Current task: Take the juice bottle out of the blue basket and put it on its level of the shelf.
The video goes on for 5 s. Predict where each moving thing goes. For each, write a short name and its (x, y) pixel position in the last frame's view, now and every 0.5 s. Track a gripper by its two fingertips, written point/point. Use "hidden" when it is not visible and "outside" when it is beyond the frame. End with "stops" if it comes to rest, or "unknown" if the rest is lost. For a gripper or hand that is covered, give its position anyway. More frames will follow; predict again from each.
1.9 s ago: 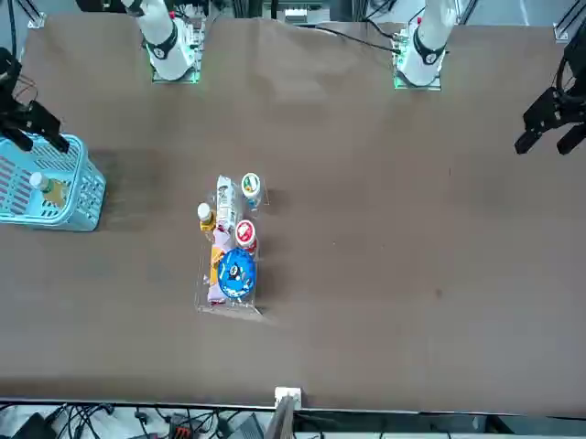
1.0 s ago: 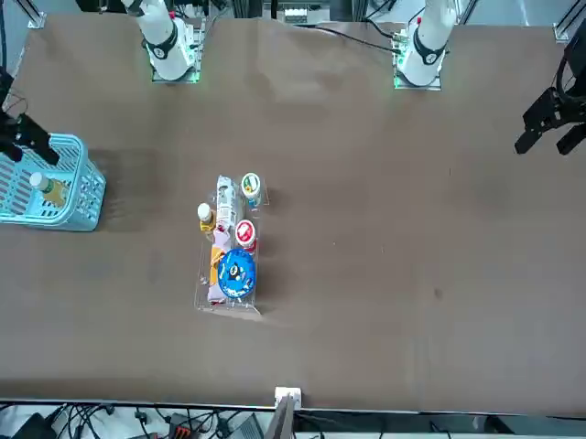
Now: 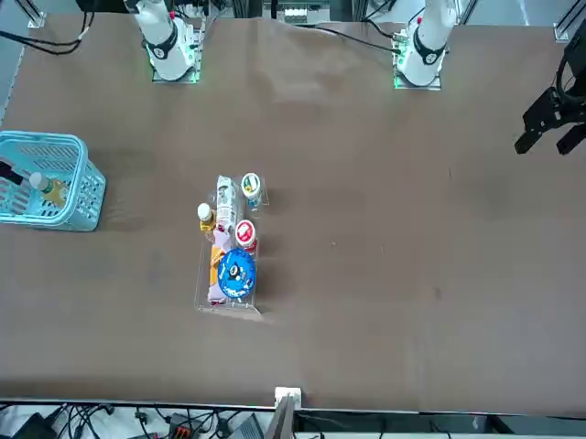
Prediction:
left gripper: (4, 189)/(22, 180) (27, 193)/(38, 180) (34, 195)/(45, 184) (39, 197)/(50, 186) (42, 198)/(53, 187) (44, 197)/(55, 186) (45, 197)/(56, 186) (47, 196)/(59, 186) (46, 195)/(58, 185) (45, 192)/(56, 185) (38, 189)/(49, 182)

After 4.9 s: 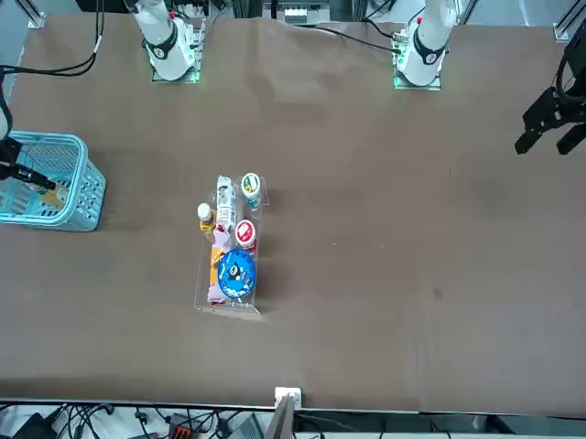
yellow juice bottle with white cap: (49, 190) (32, 179) (15, 169) (55, 187) (96, 206) (136, 223) (166, 243) (177, 258) (190, 265) (200, 265) (201, 267)
left gripper: (44, 193)/(55, 187) (20, 177)/(31, 170) (0, 163)/(8, 154) (41, 183)/(51, 173) (83, 204)/(93, 192) (123, 224)/(134, 209) (156, 247)/(163, 231) (168, 262)/(174, 247) (183, 271)/(188, 255) (194, 272)/(198, 256) (196, 274)/(200, 258)

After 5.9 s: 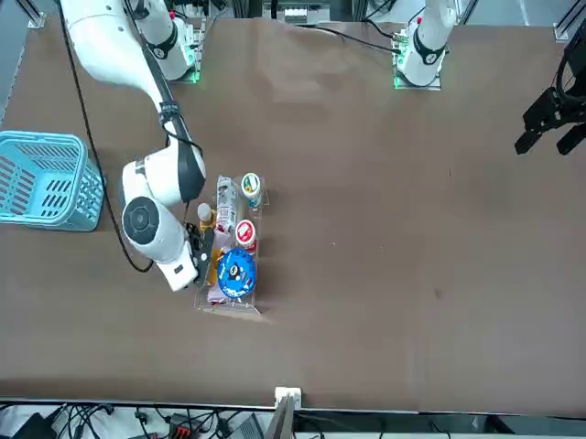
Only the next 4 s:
left gripper: (200, 277)/(203, 261) (177, 277)/(189, 253) (155, 278)/(174, 246) (133, 261)/(160, 225) (111, 200)/(145, 175) (73, 165)/(110, 156) (35, 141)/(73, 139) (41, 124)/(78, 125) (36, 116)/(74, 118)

